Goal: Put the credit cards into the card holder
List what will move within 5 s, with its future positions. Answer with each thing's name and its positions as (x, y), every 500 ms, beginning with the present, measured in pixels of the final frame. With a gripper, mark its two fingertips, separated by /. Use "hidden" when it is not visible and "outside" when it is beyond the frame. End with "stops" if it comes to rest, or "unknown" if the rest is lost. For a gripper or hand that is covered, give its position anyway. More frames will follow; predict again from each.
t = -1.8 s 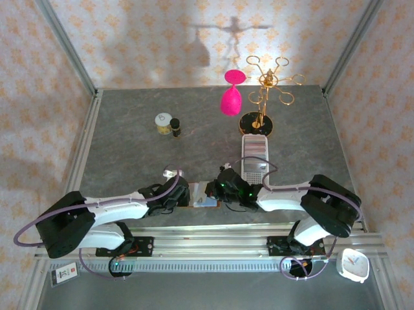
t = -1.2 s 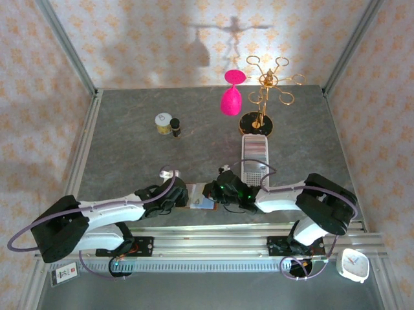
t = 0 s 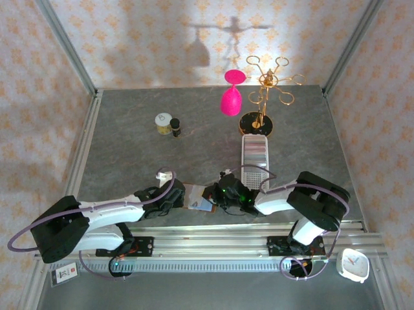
brown card holder with clear sleeves: (196, 197) (196, 198) (196, 198) (196, 198) (195, 198) (196, 197) (198, 196) (201, 196) (206, 196) stops
robot's left gripper: (175, 194)/(180, 194) (175, 194)/(180, 194) (176, 194)/(180, 194) (176, 194)/(180, 194) (176, 194)/(180, 194) (176, 195)/(181, 194) (178, 195)/(182, 194) (181, 194)/(185, 193) (187, 198)/(191, 197) stops
robot's right gripper: (202, 194)/(202, 194) (202, 195)/(202, 195) (200, 193)/(200, 194) (199, 194)/(199, 194) (195, 193)/(195, 193) (192, 192)/(192, 192) (197, 187)/(204, 189) (206, 189)/(213, 191) (211, 189)/(218, 191) (214, 188)/(221, 190) (214, 190)/(222, 191)

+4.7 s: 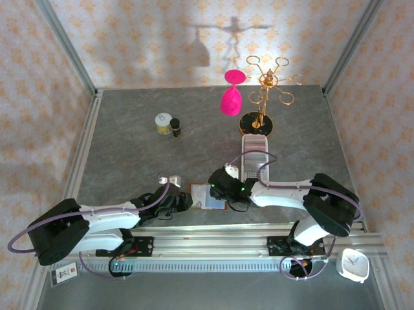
robot's left gripper: (188, 199)/(192, 199) (188, 200)/(192, 199) (188, 200)/(192, 199) (188, 200)/(192, 199) (183, 200)/(188, 199) (178, 195)/(183, 193) (176, 183)/(181, 181) (177, 181)/(182, 179) (177, 179)/(183, 178) (173, 178)/(179, 176) (171, 180)/(177, 179)
robot's right gripper: (215, 189)/(223, 190) (212, 189)/(220, 190) (201, 189)/(208, 192) (194, 186)/(201, 189) (190, 184)/(197, 187) (193, 167)/(199, 168) (212, 163)/(226, 147) (228, 172)/(238, 150) (260, 158)/(270, 138) (260, 161)/(265, 141) (255, 166)/(257, 146)

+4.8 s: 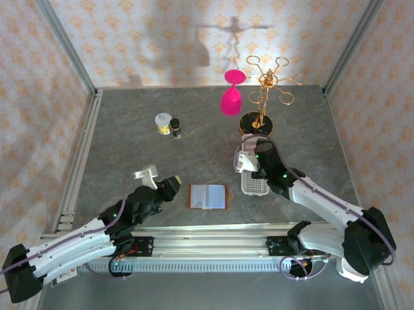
robot's left gripper: (172, 179)/(178, 177) (171, 182)/(177, 180) (171, 183)/(178, 181) (172, 183)/(178, 181) (172, 183)/(178, 181) (172, 183)/(177, 181) (172, 183)/(177, 181) (172, 183)/(178, 181) (172, 183)/(178, 181) (172, 182)/(178, 181) (182, 171)/(190, 171)
robot's right gripper: (257, 164)/(260, 143) (254, 168)/(255, 149) (253, 165)/(254, 148) (252, 166)/(253, 148) (251, 169)/(251, 148) (253, 167)/(253, 149) (253, 166)/(253, 153) (254, 164)/(254, 156) (255, 161)/(255, 158) (253, 169)/(253, 168) (240, 161)/(240, 161)

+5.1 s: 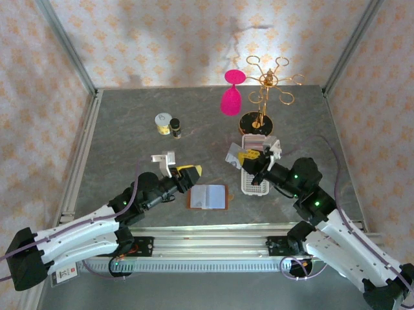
silver credit card: (236, 156) (223, 157) (220, 155) (216, 152) (210, 149) (210, 150) (212, 168) (213, 186) (212, 191) (211, 191) (210, 193)
robot's left gripper: (193, 166)/(200, 167) (204, 161)/(209, 164) (210, 162)/(212, 163) (208, 162)/(208, 162) (204, 158)/(204, 158) (203, 159)/(203, 159) (192, 163)/(196, 162) (180, 184)/(189, 180) (182, 189)/(190, 186) (186, 193)/(192, 190) (187, 195)/(192, 193)
robot's right gripper: (239, 154)/(239, 154) (227, 153)/(227, 153) (223, 151)/(223, 151) (224, 152)/(225, 152) (219, 154)/(219, 154) (216, 152)/(216, 152) (217, 161)/(217, 161) (217, 191)/(217, 191) (215, 189)/(215, 189) (215, 192)/(215, 192) (213, 194)/(213, 194)

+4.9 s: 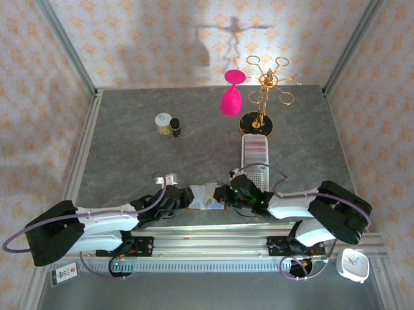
robot's right gripper: (214, 193)/(214, 193) (211, 193)/(211, 193) (212, 194)/(212, 194) (210, 196)/(210, 196) (211, 198)/(211, 198) (212, 198)/(212, 198) (212, 198)/(213, 198) (212, 198)/(212, 198) (211, 199)/(211, 199) (210, 199)/(210, 199) (204, 197)/(206, 199)

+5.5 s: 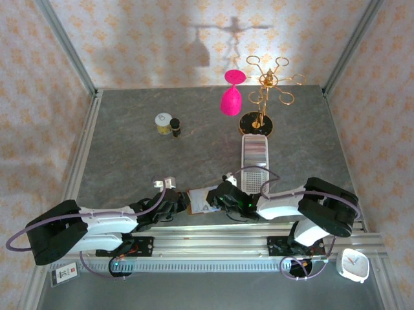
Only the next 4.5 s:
silver credit card: (206, 199) (202, 200) (200, 201) stops
robot's right gripper: (209, 196)/(211, 196) (202, 198)/(204, 198) (207, 191)/(214, 193) (211, 196)/(219, 198) (206, 196)/(215, 198) (202, 194)/(211, 196) (209, 196)/(219, 198) (206, 195)/(216, 198) (198, 195)/(208, 197) (194, 192)/(203, 195)

